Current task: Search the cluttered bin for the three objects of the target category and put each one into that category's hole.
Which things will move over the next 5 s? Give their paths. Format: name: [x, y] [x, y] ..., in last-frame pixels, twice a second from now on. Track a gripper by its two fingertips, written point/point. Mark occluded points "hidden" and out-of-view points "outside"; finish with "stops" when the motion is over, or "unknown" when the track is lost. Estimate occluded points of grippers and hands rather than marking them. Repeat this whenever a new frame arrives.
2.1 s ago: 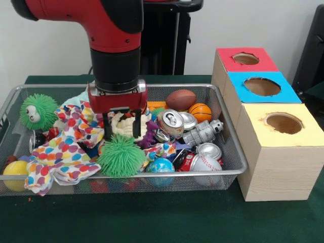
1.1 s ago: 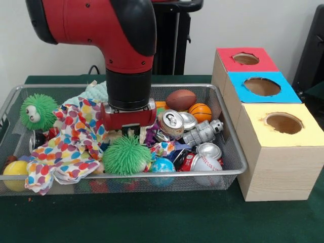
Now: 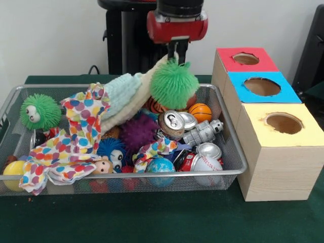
green puffer ball: [174, 85] [197, 97] [207, 133] [209, 140] stops
cream and light blue cloth: [133, 95] [137, 100] [139, 103] stops
small polka-dot paper: [154, 152] [154, 153] [153, 153] [153, 153] [153, 153] [153, 153] [153, 154] [154, 155] [157, 158] [155, 159] [155, 156]
large polka-dot paper: [68, 142] [65, 143] [59, 145] [54, 149] stops
purple spiky toy: [139, 134] [139, 134] [139, 135] [139, 135] [139, 135] [139, 135] [139, 135] [138, 137] [137, 141] stops
gripper: [176, 72]/[176, 72] [190, 67]/[180, 68] [191, 75]/[173, 78] [184, 76]/[166, 79] [173, 92]/[153, 94] [154, 112]/[133, 114] [152, 134]/[132, 136] [161, 147]/[142, 150] [171, 159]/[153, 162] [159, 158]/[159, 158] [159, 157]/[159, 157]

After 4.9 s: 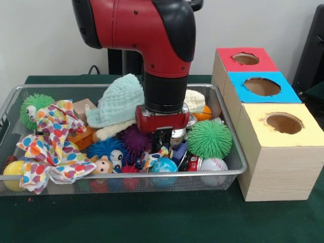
cream and light blue cloth: [140, 105] [138, 104] [127, 96] [124, 97] [122, 102] [124, 107] stops
small polka-dot paper: [155, 158] [151, 148] [140, 102] [118, 89] [99, 85] [93, 104] [93, 108] stops
purple spiky toy: [137, 141] [135, 135] [124, 114] [137, 132] [143, 140] [143, 143] stops
crushed beige can: [174, 133] [175, 130] [164, 134] [167, 133] stops
gripper: [159, 158]/[159, 158] [158, 155]/[158, 155] [146, 117]/[146, 117] [123, 79]/[123, 79] [107, 76]/[107, 76] [91, 80]/[91, 80] [99, 88]/[79, 88] [107, 89]/[86, 90] [146, 86]/[124, 88] [181, 102]/[162, 106] [180, 125]/[163, 128]

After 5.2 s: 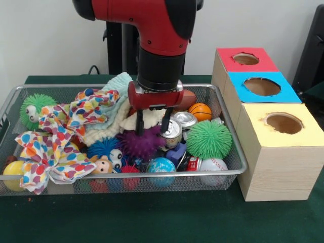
cream and light blue cloth: [123, 109] [118, 110] [115, 113] [115, 112] [115, 106] [104, 85] [89, 91] [84, 97] stops
small polka-dot paper: [93, 108] [89, 108] [86, 109] [85, 109] [81, 107] [60, 95] [46, 98] [40, 100] stops
purple spiky toy: [141, 143] [136, 146] [132, 154] [131, 151] [127, 134] [116, 85] [91, 77] [84, 89] [88, 100] [90, 102] [95, 106]
gripper: [160, 133]/[142, 136] [148, 140]/[130, 142] [143, 158]/[126, 159] [135, 162]/[135, 162] [132, 133]/[132, 133] [111, 76]/[111, 76] [82, 71]/[82, 71] [81, 87]/[81, 87] [96, 106]/[78, 108] [96, 111]/[78, 113] [101, 102]/[82, 105]

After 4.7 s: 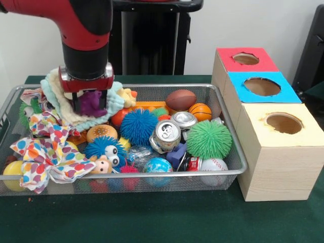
purple spiky toy: [91, 103] [97, 107] stops
crushed beige can: [165, 136] [165, 136] [165, 136] [164, 137] [160, 138] [149, 139] [148, 140] [140, 142] [139, 144] stops
crushed clear plastic bottle: [141, 155] [141, 155] [141, 155] [141, 155] [139, 157] [134, 158] [134, 159] [129, 154] stops
gripper: [96, 111]/[78, 113] [101, 103]/[82, 105] [124, 116]/[105, 119] [165, 129]/[148, 134] [178, 132]/[163, 137] [162, 132]/[145, 137] [155, 133]/[138, 136] [155, 133]/[138, 136] [138, 134]/[138, 134] [129, 126]/[129, 126] [125, 94]/[125, 94]

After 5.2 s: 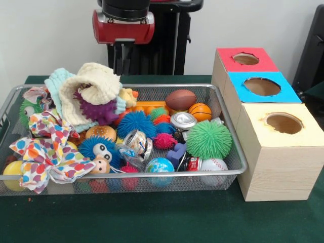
crushed beige can: [138, 144] [138, 144] [138, 144] [138, 144] [138, 144] [138, 144] [138, 144] [138, 144] [140, 142] [150, 140] [157, 142]
crushed clear plastic bottle: [130, 156] [130, 156] [130, 156] [130, 156] [130, 156] [130, 156] [129, 156] [129, 156] [130, 156] [139, 151] [146, 148]
gripper: [117, 82]/[117, 82] [127, 109]/[107, 111] [132, 122]/[112, 125] [128, 133]/[105, 136] [121, 151]/[97, 154] [133, 145]/[111, 149] [138, 136]/[118, 140] [133, 153]/[115, 157] [144, 152]/[126, 156] [151, 142]/[145, 144] [153, 140]/[149, 142]

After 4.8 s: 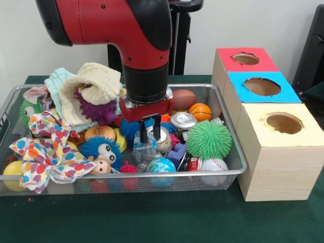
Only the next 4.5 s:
crushed beige can: [157, 141] [157, 142] [153, 148] stops
crushed clear plastic bottle: [144, 149] [147, 146] [161, 113] [208, 60] [258, 38] [277, 47] [264, 61] [264, 86] hidden hidden
gripper: [151, 142]/[147, 143] [153, 140]/[149, 141] [165, 105]/[160, 106] [213, 42]/[209, 43] [266, 23]/[262, 25] [289, 35]/[285, 36] [266, 53]/[262, 53] [256, 59]/[239, 60] [251, 62]/[235, 64] [246, 57]/[229, 58]

